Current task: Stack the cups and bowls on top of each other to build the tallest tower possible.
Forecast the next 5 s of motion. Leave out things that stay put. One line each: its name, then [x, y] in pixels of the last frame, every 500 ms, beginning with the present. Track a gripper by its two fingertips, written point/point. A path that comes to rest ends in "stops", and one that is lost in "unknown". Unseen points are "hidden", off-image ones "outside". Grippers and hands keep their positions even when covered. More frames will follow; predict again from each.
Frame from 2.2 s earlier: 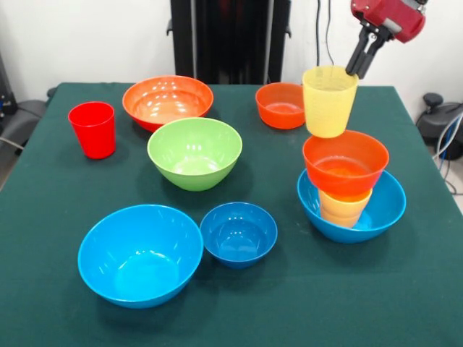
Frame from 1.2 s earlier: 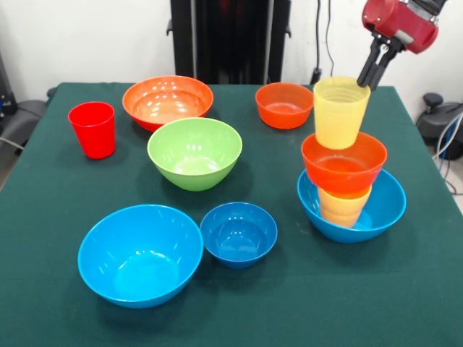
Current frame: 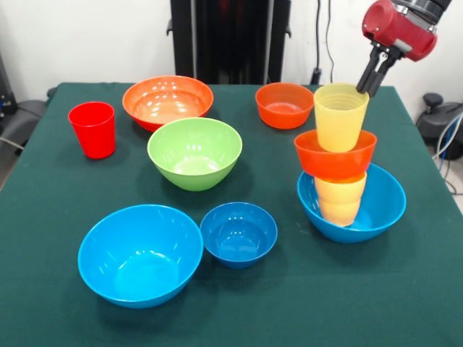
translucent yellow cup: [340, 116] [360, 114] [358, 112] [315, 112] [317, 116] [337, 123] [374, 169] [364, 179] [352, 170] [360, 173] [359, 173]
small orange bowl: [336, 153] [340, 151] [320, 148] [312, 156] stops
ribbed yellow cup: [340, 194] [341, 194] [339, 196] [339, 197] [339, 197] [339, 197] [350, 203] [352, 195] [352, 189] [357, 192] [357, 192]
gripper: [369, 95]/[369, 95] [392, 93]/[392, 93] [397, 84]/[397, 84] [351, 84]/[351, 84] [348, 88]/[348, 88] [376, 98]/[376, 98] [400, 105]/[374, 97] [394, 104]/[365, 93] stops

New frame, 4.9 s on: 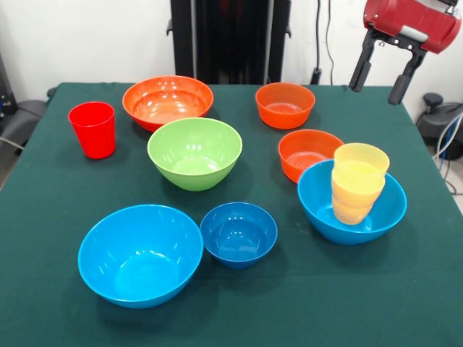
gripper: [393, 103]/[364, 93] [393, 104]/[364, 93] [359, 99]/[330, 91] [292, 92]/[263, 85] [260, 92]/[231, 89] [219, 88]/[190, 89] [162, 82]/[133, 84] [154, 95]/[127, 99] [176, 113]/[150, 120] [181, 123]/[156, 130] [167, 116]/[141, 122]

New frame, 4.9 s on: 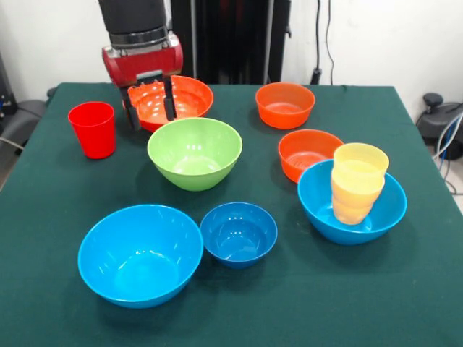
red cup: [94, 129] [94, 129] [94, 129] [94, 129] [94, 129] [99, 129] [102, 129] [103, 129] [103, 128] [100, 128] [96, 128]
gripper: [170, 118]/[144, 124] [149, 107]/[121, 111] [121, 101]/[93, 104] [101, 104]/[73, 107] [103, 109]/[78, 112] [116, 115]/[92, 119] [133, 124]/[111, 129] [117, 128]/[117, 128] [119, 129]/[119, 129] [122, 128]/[110, 130] [116, 127]/[100, 131]

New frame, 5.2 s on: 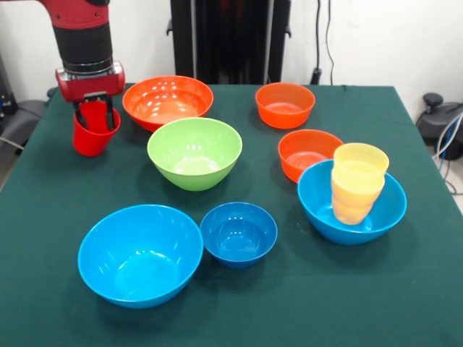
red cup: [95, 128] [90, 130] [82, 129] [80, 126] [78, 130] stops
gripper: [112, 128]/[94, 131] [107, 128]/[84, 132] [101, 118]/[79, 123] [96, 101]/[74, 105] [81, 90]/[58, 94] [60, 78]/[36, 81] [70, 83]/[44, 87] [86, 91]/[62, 97] [101, 101]/[78, 108] [99, 113]/[76, 121] [91, 117]/[68, 125]

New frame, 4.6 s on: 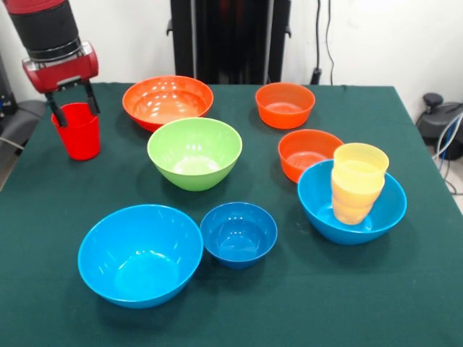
gripper: [97, 114]/[73, 122] [90, 117]/[66, 126] [84, 116]/[60, 123] [78, 113]/[53, 120] [87, 119]/[64, 127] [95, 124]/[73, 132] [79, 117]/[56, 124] [43, 99]/[21, 105] [25, 86]/[25, 86] [36, 71]/[34, 72] [58, 58]/[36, 64]

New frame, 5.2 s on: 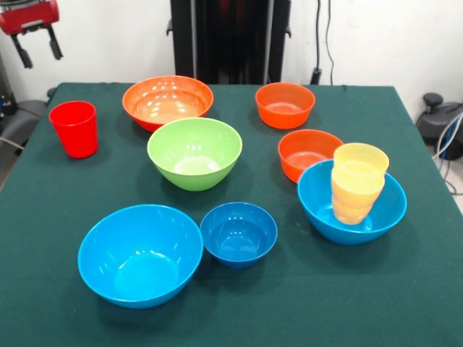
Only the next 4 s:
gripper: [60, 57]/[38, 63] [69, 57]/[47, 64] [74, 61]/[51, 69] [84, 79]/[61, 88] [87, 85]/[63, 94] [80, 95]/[57, 104] [83, 104]/[60, 113] [85, 114]/[61, 122] [82, 119]/[59, 126]

